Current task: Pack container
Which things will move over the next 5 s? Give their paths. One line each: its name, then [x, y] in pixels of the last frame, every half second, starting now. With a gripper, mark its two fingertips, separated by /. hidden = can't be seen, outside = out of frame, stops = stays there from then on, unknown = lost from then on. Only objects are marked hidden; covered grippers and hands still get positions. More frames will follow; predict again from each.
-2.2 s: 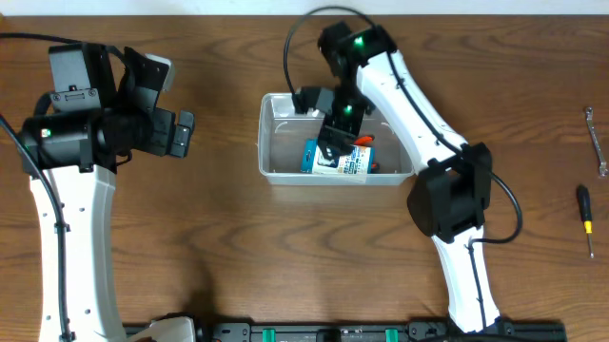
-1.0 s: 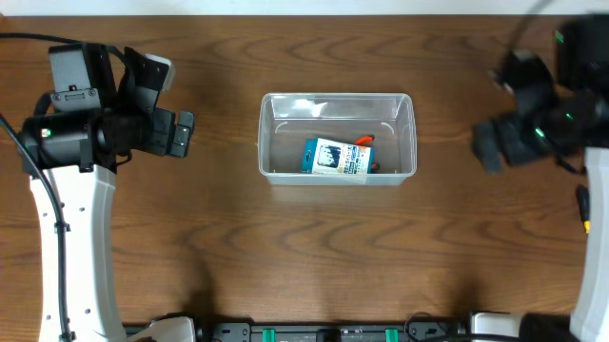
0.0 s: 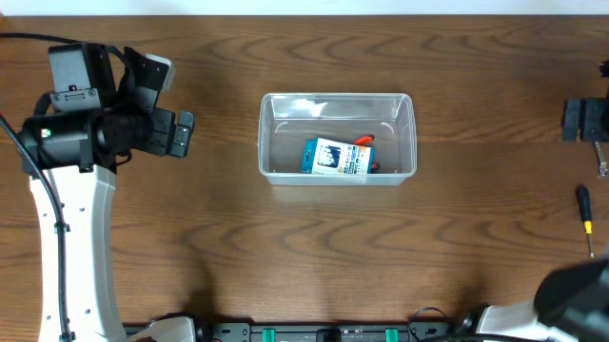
robot's right gripper: [568, 120]/outside [599, 93]/outside outside [595, 133]/outside [581, 141]/outside [585, 143]/outside [586, 141]/outside [578, 147]/outside [579, 147]/outside [588, 148]/outside [594, 146]/[606, 146]

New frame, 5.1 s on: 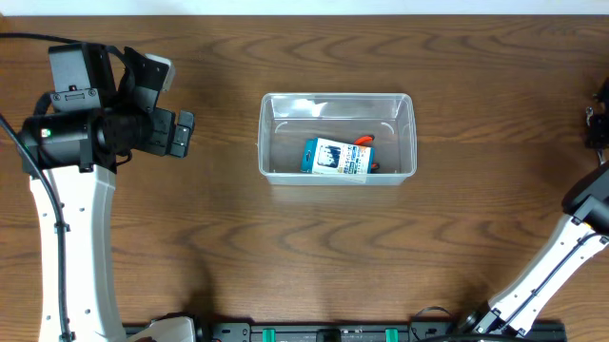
small silver wrench: [596, 142] [589, 122] [585, 55] hidden [331, 66] [343, 134] [334, 138] [339, 146] stops
robot's right gripper: [594, 144]/[603, 144] [593, 144]/[594, 144] [602, 63]/[603, 63] [457, 1]/outside [339, 74]/[340, 73] [342, 136]/[342, 135] [332, 138]/[333, 136] [338, 145]/[339, 141] [335, 162]/[347, 124] [341, 128]/[372, 86] [461, 146]/[527, 119]

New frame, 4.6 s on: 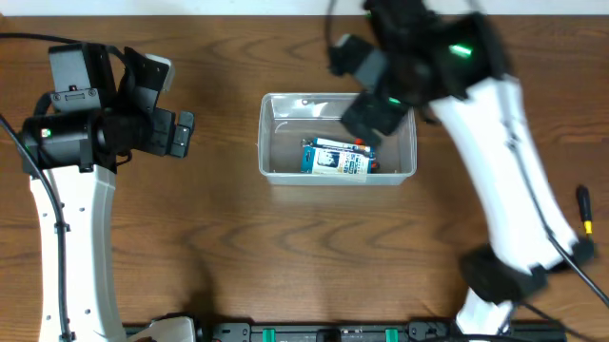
robot's right gripper: [356, 129]/[392, 86] [504, 166]/[578, 152] [562, 185]/outside [570, 181]/outside [580, 198]/outside [567, 214]/outside [581, 217]/outside [583, 210]/outside [572, 213]/outside [572, 213]/outside [566, 209]/outside

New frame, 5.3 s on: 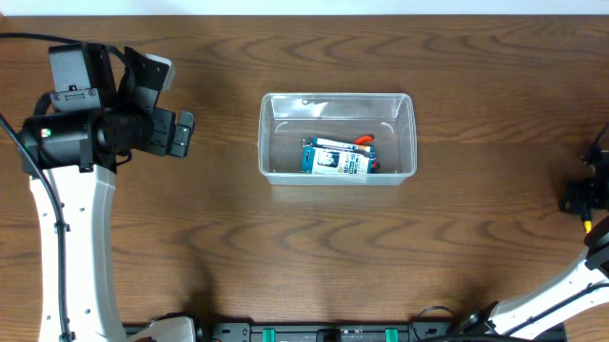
black and yellow screwdriver: [586, 219] [586, 219] [586, 219] [586, 219] [586, 219] [586, 219] [584, 215] [563, 185] [481, 105] hidden hidden
robot's right gripper: [566, 209]/outside [568, 211]/outside [567, 212]/outside [566, 213]/outside [566, 214]/[607, 214] [577, 215]/[598, 214] [587, 214]/[588, 214] [573, 174]/[576, 173] [481, 89]/[484, 87] [382, 95]/[383, 93] [344, 114]/[344, 111]

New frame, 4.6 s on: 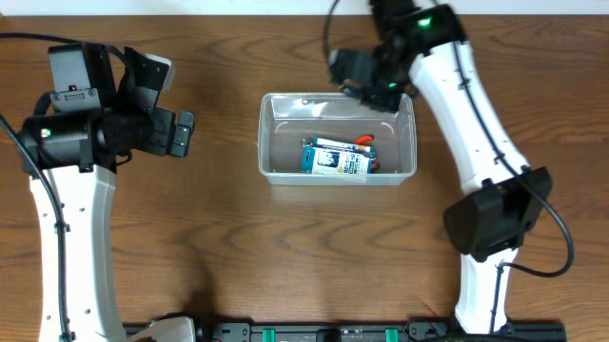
robot's right gripper: [366, 101]/[367, 98] [345, 120]/[345, 117] [346, 137]/[346, 133] [343, 149]/[344, 116] [332, 123]/[346, 79] [358, 105]/[393, 50] [435, 144]/[505, 105] [553, 242]/outside [460, 171]/[523, 171] [451, 175]/[512, 175] [463, 178]/[524, 183]

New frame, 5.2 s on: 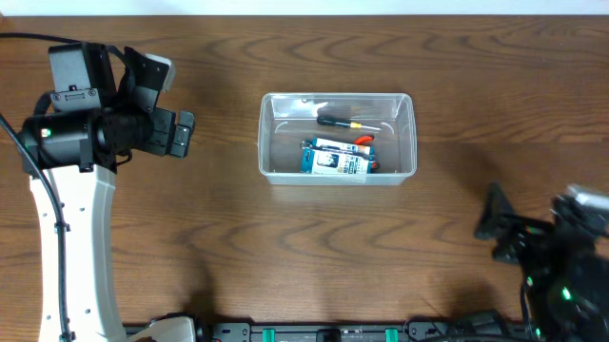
robot's left gripper: [139, 106]/[191, 123] [139, 106]/[191, 123] [139, 106]/[191, 123] [139, 106]/[191, 123] [139, 106]/[191, 123] [139, 106]/[191, 123] [139, 106]/[191, 123] [134, 108]/[188, 125] [154, 193]/[208, 214] [186, 170]/[240, 198] [188, 177]/[240, 196]
robot's right gripper: [496, 183]/[558, 197] [506, 199]/[568, 215] [485, 176]/[543, 186] [464, 179]/[518, 184] [447, 188]/[498, 190] stops

